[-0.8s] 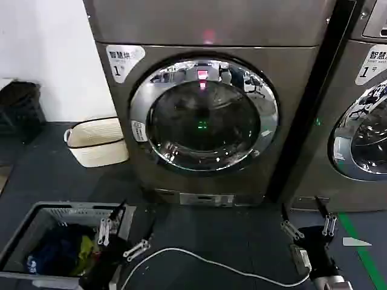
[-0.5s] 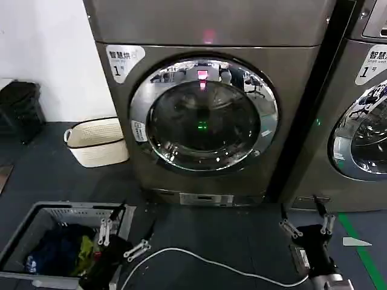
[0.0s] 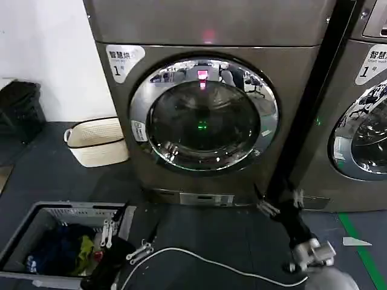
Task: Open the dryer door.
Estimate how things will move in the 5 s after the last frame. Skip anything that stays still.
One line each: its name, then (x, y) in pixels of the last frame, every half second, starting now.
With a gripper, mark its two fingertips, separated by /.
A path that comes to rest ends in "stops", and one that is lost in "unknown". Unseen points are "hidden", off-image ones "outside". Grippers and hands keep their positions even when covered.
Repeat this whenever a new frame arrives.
round chrome and glass dryer door: (204, 115) (204, 115) (204, 115) (204, 115) (204, 115) (205, 114) (206, 114) (204, 117) (200, 129) (207, 151) (218, 164)
left gripper: (129, 201)/(159, 222) (129, 202)/(159, 223) (129, 203)/(160, 224) (130, 204)/(160, 224) (130, 204)/(160, 224) (130, 204)/(160, 225) (129, 205)/(159, 225) (122, 202)/(152, 222) (105, 194)/(136, 213) (83, 179)/(117, 194) (116, 163)/(144, 184)
right gripper: (254, 184)/(285, 176) (229, 169)/(256, 157) (206, 156)/(229, 140) (184, 148)/(203, 131) (162, 146)/(181, 128) (148, 146)/(167, 126) (141, 145)/(156, 125) (139, 155)/(150, 133) (141, 188)/(148, 155) (165, 233)/(163, 186) (205, 239)/(205, 191)

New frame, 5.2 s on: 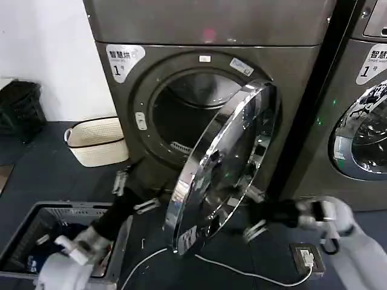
round chrome and glass dryer door: (222, 167) (238, 179) (297, 189) (334, 187) (342, 163) (348, 152) (351, 158) stops
left gripper: (144, 158)/(167, 183) (189, 158)/(212, 190) (234, 168)/(255, 193) (280, 164)/(300, 194) (293, 160)/(310, 188) (310, 161)/(326, 190) (286, 180)/(298, 211) (189, 208)/(190, 228) (120, 218)/(117, 221) (105, 215)/(101, 219) (90, 212)/(85, 216)
right gripper: (223, 233)/(227, 187) (331, 214)/(323, 183) outside outside outside outside outside outside outside outside outside

